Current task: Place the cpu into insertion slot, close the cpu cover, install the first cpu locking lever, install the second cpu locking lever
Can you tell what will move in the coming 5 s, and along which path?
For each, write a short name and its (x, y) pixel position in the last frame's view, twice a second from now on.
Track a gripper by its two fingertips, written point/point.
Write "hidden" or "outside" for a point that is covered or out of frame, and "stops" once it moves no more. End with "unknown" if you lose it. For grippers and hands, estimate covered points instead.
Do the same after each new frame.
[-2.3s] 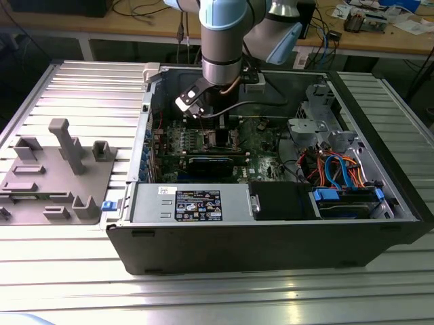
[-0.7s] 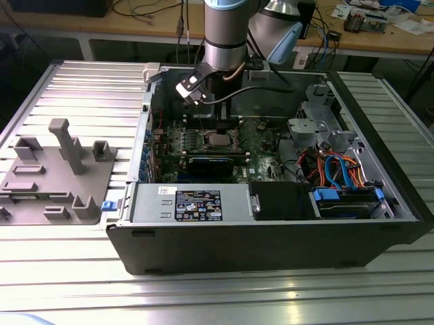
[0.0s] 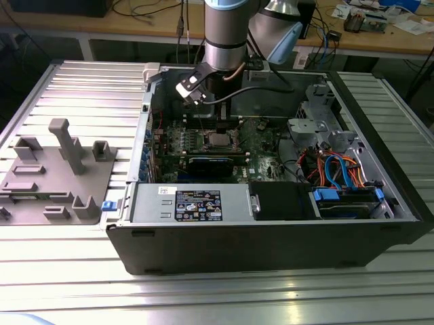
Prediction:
gripper: (221, 132)/(220, 132) (220, 132)/(220, 132) (220, 132)/(220, 132) (220, 132)/(220, 132) (220, 132)/(220, 132) (219, 131)/(219, 131) (220, 126)/(220, 126) (220, 122)/(220, 122) (220, 122)/(220, 122) (225, 121)/(225, 121) (227, 118)/(227, 118)

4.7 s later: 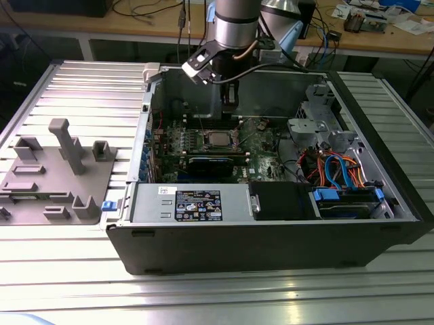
gripper: (225, 119)/(225, 119) (230, 119)/(230, 118) (240, 118)/(240, 118) (245, 119)/(245, 119) (251, 120)/(251, 120) (257, 120)/(257, 120) (263, 122)/(263, 122) (260, 125)/(260, 125) (256, 126)/(256, 125) stops

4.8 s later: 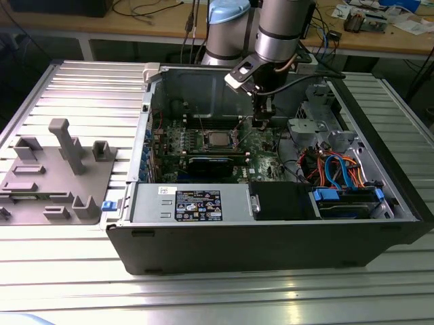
gripper: (256, 126)/(256, 125) (254, 126)/(254, 125) (252, 125)/(252, 125) (250, 125)/(250, 125) (249, 125)/(249, 125) (248, 125)/(248, 125) (246, 125)/(246, 125) (245, 125)/(245, 125) stops

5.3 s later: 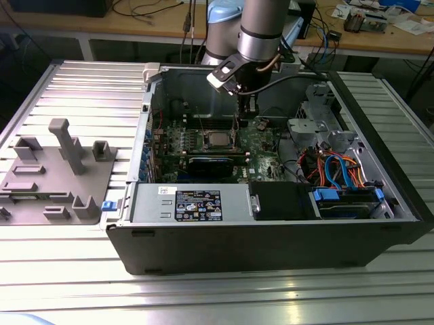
metal CPU socket cover: (235, 129) (226, 133) (221, 137) stops
gripper: (242, 125)/(242, 125) (241, 125)/(241, 125) (239, 126)/(239, 126) (229, 129)/(229, 129) (222, 132)/(222, 131) (216, 134)/(216, 133) (210, 136)/(210, 135) (209, 139)/(208, 138) (208, 139)/(208, 139) (208, 137)/(208, 137) (213, 137)/(213, 137)

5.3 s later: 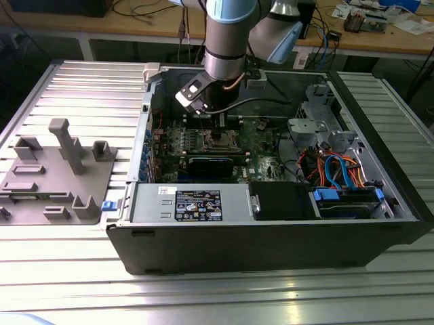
gripper: (215, 137)/(215, 137) (217, 137)/(217, 137) (218, 138)/(218, 138) (218, 138)/(218, 138) (218, 138)/(218, 138) (218, 138)/(218, 138) (219, 134)/(219, 134) (219, 128)/(219, 128) stops

